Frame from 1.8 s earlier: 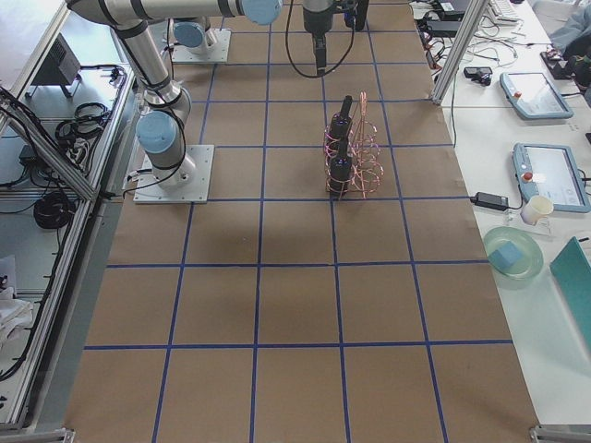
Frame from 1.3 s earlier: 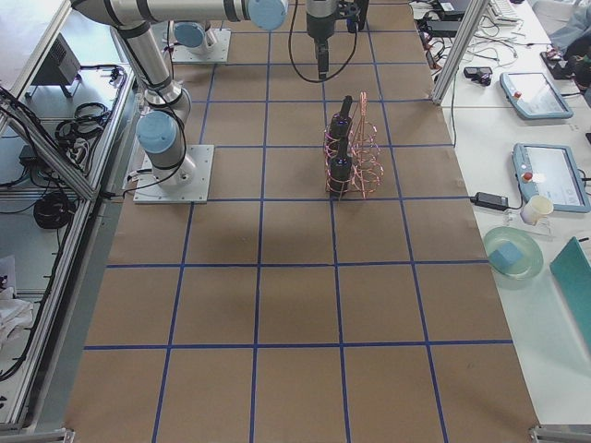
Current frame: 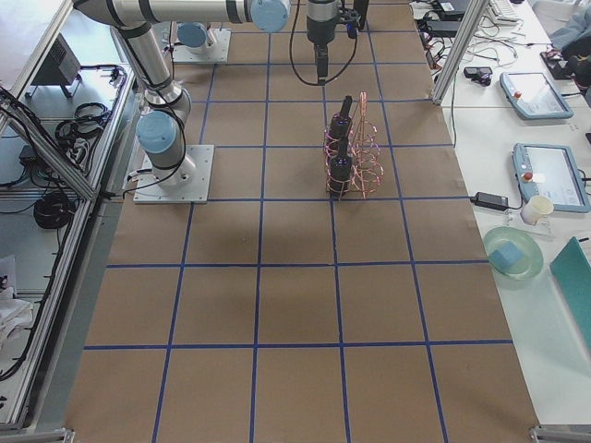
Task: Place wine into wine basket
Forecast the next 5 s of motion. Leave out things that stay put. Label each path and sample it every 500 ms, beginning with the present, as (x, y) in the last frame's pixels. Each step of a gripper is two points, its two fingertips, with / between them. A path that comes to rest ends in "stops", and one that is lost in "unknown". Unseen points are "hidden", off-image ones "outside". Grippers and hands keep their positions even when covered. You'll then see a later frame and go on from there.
dark wine bottle: (361, 8) (361, 8) (361, 8) (361, 8) (361, 8) (361, 8) (361, 8) (360, 8) (360, 8) (354, 16) (342, 30)
robot's left gripper: outside outside outside outside outside outside outside outside outside outside (344, 2)/(344, 6)

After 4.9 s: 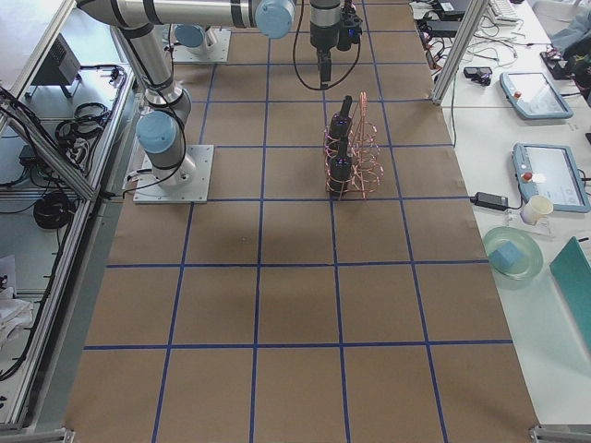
dark wine bottle: (346, 26) (325, 47) (311, 62) (310, 66) (308, 70) stops
robot's left gripper: outside/(347, 1) (326, 23)/(326, 27) (315, 40)/(314, 45) (312, 47)/(311, 52) (313, 48)/(312, 53) (314, 37)/(312, 49) (322, 11)/(322, 22) outside outside outside outside
robot's right gripper: (321, 72)/(324, 91) (321, 72)/(323, 91) (321, 72)/(323, 91) (320, 72)/(323, 91) (320, 72)/(323, 91) (320, 72)/(322, 91) (321, 67)/(322, 86) (323, 45)/(323, 63) (316, 35)/(313, 50) (312, 39)/(308, 52) (308, 48)/(306, 55)

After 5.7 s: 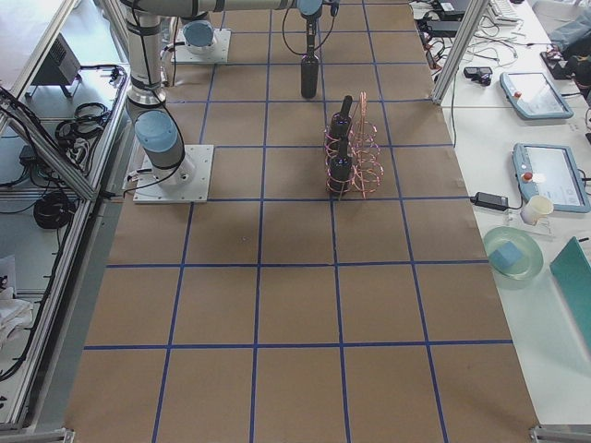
dark wine bottle: (309, 71) (309, 71) (308, 76) (305, 93) (309, 106) (325, 114) (341, 121) (346, 125) stops
robot's right gripper: (311, 47)/(310, 52) (315, 42)/(315, 48) (305, 44)/(304, 50) (305, 61)/(305, 68) (315, 78)/(315, 86) (334, 86)/(335, 94) (347, 91)/(348, 99) (352, 94)/(353, 102) (353, 97)/(354, 105) stops

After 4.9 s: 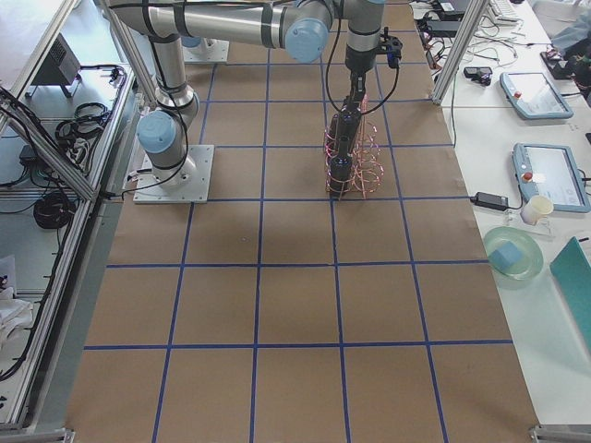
dark wine bottle: (348, 126) (346, 130) (345, 133) (344, 137) (343, 140) (342, 142) stops
robot's right gripper: (354, 100)/(355, 108) (353, 103)/(353, 111) (353, 107)/(353, 115) (350, 116)/(350, 123) (348, 118)/(348, 126) (346, 120)/(347, 128) (346, 121)/(346, 129) (347, 118)/(347, 131) (340, 87)/(340, 109) (313, 43)/(314, 62) (311, 38)/(312, 57)

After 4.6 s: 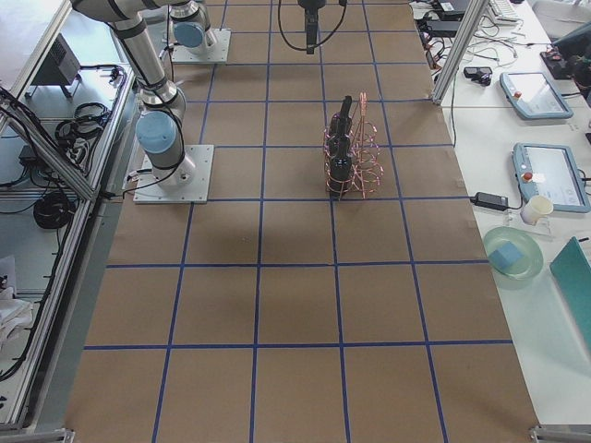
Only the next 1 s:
robot's right gripper: (310, 36)/(310, 55) (314, 41)/(313, 60) (317, 48)/(315, 67)

